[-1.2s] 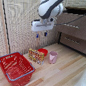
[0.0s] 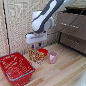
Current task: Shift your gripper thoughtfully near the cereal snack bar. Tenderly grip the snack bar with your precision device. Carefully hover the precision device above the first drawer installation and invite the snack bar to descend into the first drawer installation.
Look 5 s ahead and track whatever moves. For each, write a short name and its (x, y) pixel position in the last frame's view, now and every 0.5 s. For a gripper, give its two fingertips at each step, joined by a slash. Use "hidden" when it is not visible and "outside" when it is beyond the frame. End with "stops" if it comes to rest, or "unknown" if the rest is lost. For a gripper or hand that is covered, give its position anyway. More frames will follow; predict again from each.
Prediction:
yellow cereal snack box: (36, 57) (36, 57) (36, 57) (36, 57) (36, 55) (37, 47) (39, 35) (41, 23) (46, 9) (56, 1) (64, 0)
gripper: (40, 46)/(33, 47) (40, 51)/(33, 52) (40, 55)/(33, 57) (39, 55)/(35, 56) (37, 54)/(36, 54) (38, 45)/(36, 45) (39, 34)/(37, 34) (41, 21)/(39, 22) (45, 8)/(43, 8) outside outside

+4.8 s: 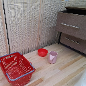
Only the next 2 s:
yellow cereal snack box: (64, 0) hidden hidden hidden (83, 5)
gripper: outside outside outside outside (84, 3)/(81, 4)

